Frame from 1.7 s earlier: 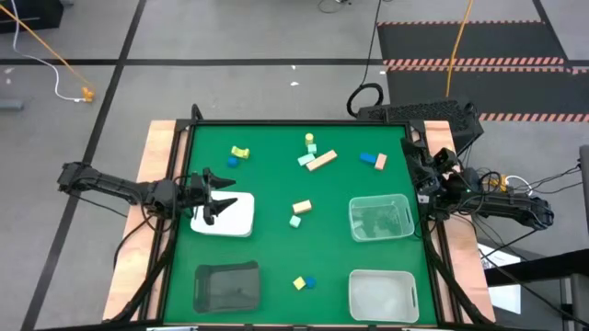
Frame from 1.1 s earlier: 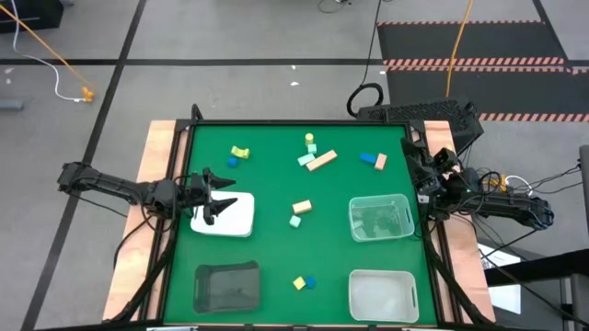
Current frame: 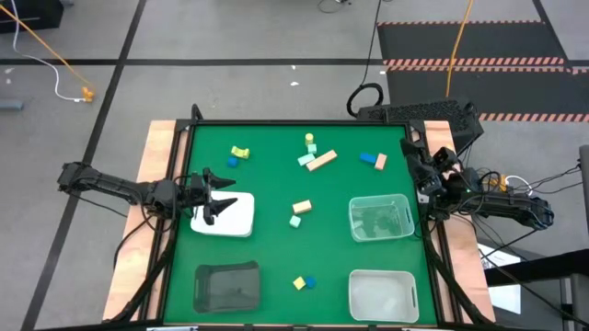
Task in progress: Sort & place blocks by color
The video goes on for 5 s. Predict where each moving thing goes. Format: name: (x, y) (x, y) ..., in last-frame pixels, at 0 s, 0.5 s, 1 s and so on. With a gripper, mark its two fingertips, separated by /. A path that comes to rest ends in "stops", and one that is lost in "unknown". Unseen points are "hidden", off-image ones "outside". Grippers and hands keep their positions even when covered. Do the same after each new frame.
blue rectangular block: (368, 158) (368, 158) (368, 158) (368, 158) (368, 158) hidden hidden hidden hidden hidden (358, 127)
robot's right gripper: (403, 158)/(397, 143) (405, 151)/(399, 138) (407, 147)/(397, 138) (373, 135)/(383, 124) (363, 143)/(377, 137) (359, 156)/(372, 146) (359, 160)/(370, 149) (364, 158)/(371, 151) (367, 155)/(371, 152) (360, 137)/(363, 134) (360, 126)/(360, 124)

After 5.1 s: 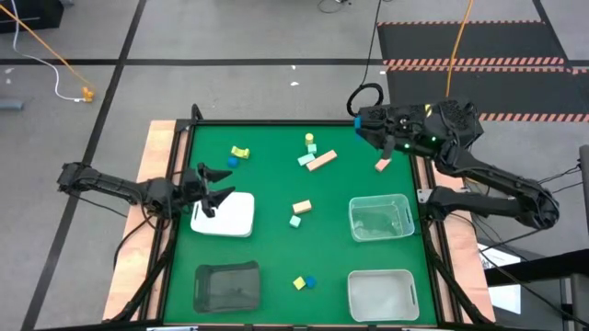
blue rectangular block: (358, 127) (359, 154) (359, 181) (362, 206) hidden (364, 227) stops
short pink block: (383, 163) (383, 163) (383, 163) (383, 163) (383, 163) hidden (383, 163) (383, 163) (383, 163) (383, 163) (350, 127)
robot's left gripper: (232, 173)/(235, 188) (222, 156)/(226, 169) (212, 148)/(212, 159) (212, 147)/(209, 153) (212, 147)/(209, 151) (212, 147)/(209, 150) (211, 146)/(208, 148) (210, 145)/(207, 148) (208, 143)/(207, 146) (215, 149)/(217, 152) (221, 149)/(230, 159)
robot's right gripper: (357, 129)/(357, 126) (341, 153)/(342, 151) (338, 177)/(341, 173) (366, 211)/(370, 207) (368, 215)/(374, 209) (368, 201)/(380, 191) (369, 156)/(382, 161) (374, 160)/(386, 165) (373, 157)/(385, 162) (378, 160)/(383, 161) (346, 120)/(349, 122)

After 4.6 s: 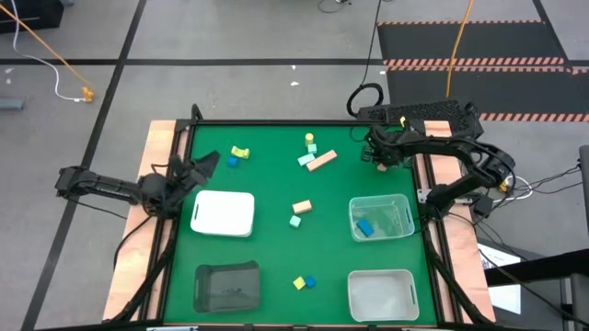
short pink block: (383, 163) (342, 118) (320, 118) (303, 123) (294, 127) (293, 131) (291, 135) stops
robot's left gripper: (218, 152)/(221, 156) (223, 146)/(234, 158) (256, 138)/(270, 153) (278, 127)/(294, 141) (290, 130)/(301, 143) (293, 133)/(298, 138) (294, 134)/(299, 140) (295, 136)/(297, 138) (293, 135)/(297, 139) (293, 138)/(296, 140) (286, 138)/(288, 140)
robot's right gripper: (376, 159)/(382, 160) (340, 112)/(342, 114) (320, 113)/(322, 113) (295, 122)/(297, 122) (293, 126)/(294, 125) (292, 128)/(293, 127) (290, 135)/(291, 132) (289, 138)/(291, 134) (290, 137)/(292, 134) (290, 142)/(294, 135) (320, 150)/(328, 138)

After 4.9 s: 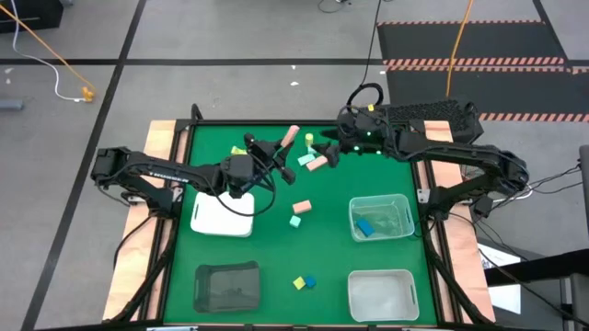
short pink block: (289, 137) hidden hidden hidden hidden hidden (224, 217) stops
short pink block: (302, 207) (302, 207) (302, 207) (302, 207) (302, 208) (301, 202) (297, 181) stops
robot's left gripper: (290, 138)/(292, 140) (256, 181)/(258, 183) (225, 212)/(228, 213) (223, 217)/(231, 220) (237, 215)/(244, 218) (252, 209)/(258, 213) (262, 197)/(267, 200) (275, 180)/(284, 183) (293, 180)/(303, 181) (299, 180)/(303, 180) (297, 178)/(302, 178)
robot's right gripper: (312, 145)/(321, 133) (326, 158)/(335, 146) (313, 189)/(315, 174) (305, 210)/(303, 194) (303, 215)/(301, 200) (303, 210)/(302, 204) (298, 185)/(298, 178) (296, 181)/(296, 173) (299, 185)/(299, 177) (301, 186)/(302, 179) (312, 200)/(313, 182)

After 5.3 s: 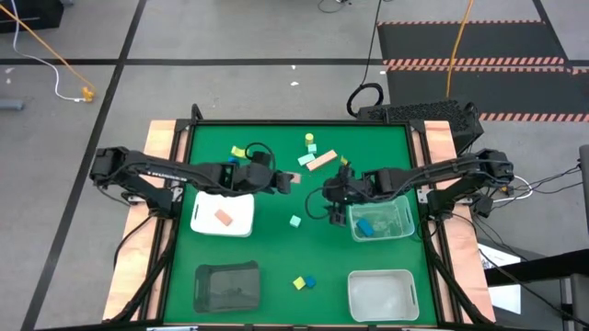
short pink block: (290, 177) hidden hidden hidden hidden hidden (217, 214) stops
robot's left gripper: (286, 175)/(291, 176) (241, 186)/(247, 188) (212, 204)/(219, 206) (208, 205)/(220, 209) (208, 205)/(221, 209) (228, 203)/(239, 205) (240, 166)/(248, 164) (244, 149)/(252, 148) (244, 148)/(252, 148) (244, 148)/(252, 148) (249, 153)/(257, 154)
robot's right gripper: (323, 207)/(326, 190) (305, 213)/(310, 199) (302, 207)/(305, 195) (301, 204)/(304, 192) (306, 187)/(315, 173) (323, 171)/(329, 157) (328, 169)/(330, 155) (322, 165)/(322, 152) (319, 167)/(318, 155) (320, 169)/(320, 163) (312, 157)/(313, 150)

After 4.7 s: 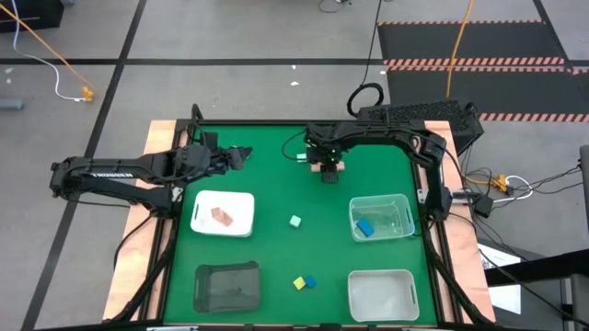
short pink block: (217, 214) (217, 214) (217, 214) (217, 214) (217, 214) (217, 214) (217, 214) (215, 216) (210, 223) stops
long pink block: (328, 166) (303, 153) (290, 151) (285, 155) (279, 152) (271, 147) (236, 179) (214, 201) (220, 201) (223, 205) (225, 207)
robot's left gripper: (244, 148)/(252, 148) (255, 154)/(264, 155) (271, 152)/(278, 151) (278, 149)/(282, 148) (280, 150)/(282, 150) (266, 140)/(267, 140) (231, 175)/(233, 175) (213, 190)/(215, 191) (210, 193)/(220, 194) (215, 173)/(223, 174) (212, 157)/(218, 158)
robot's right gripper: (323, 169)/(322, 163) (298, 151)/(300, 144) (283, 152)/(285, 145) (281, 158)/(282, 149) (282, 157)/(284, 147) (301, 162)/(304, 148) (308, 157)/(314, 147) (301, 158)/(307, 149) (305, 143)/(314, 135) (304, 131)/(316, 128) (299, 136)/(310, 129)

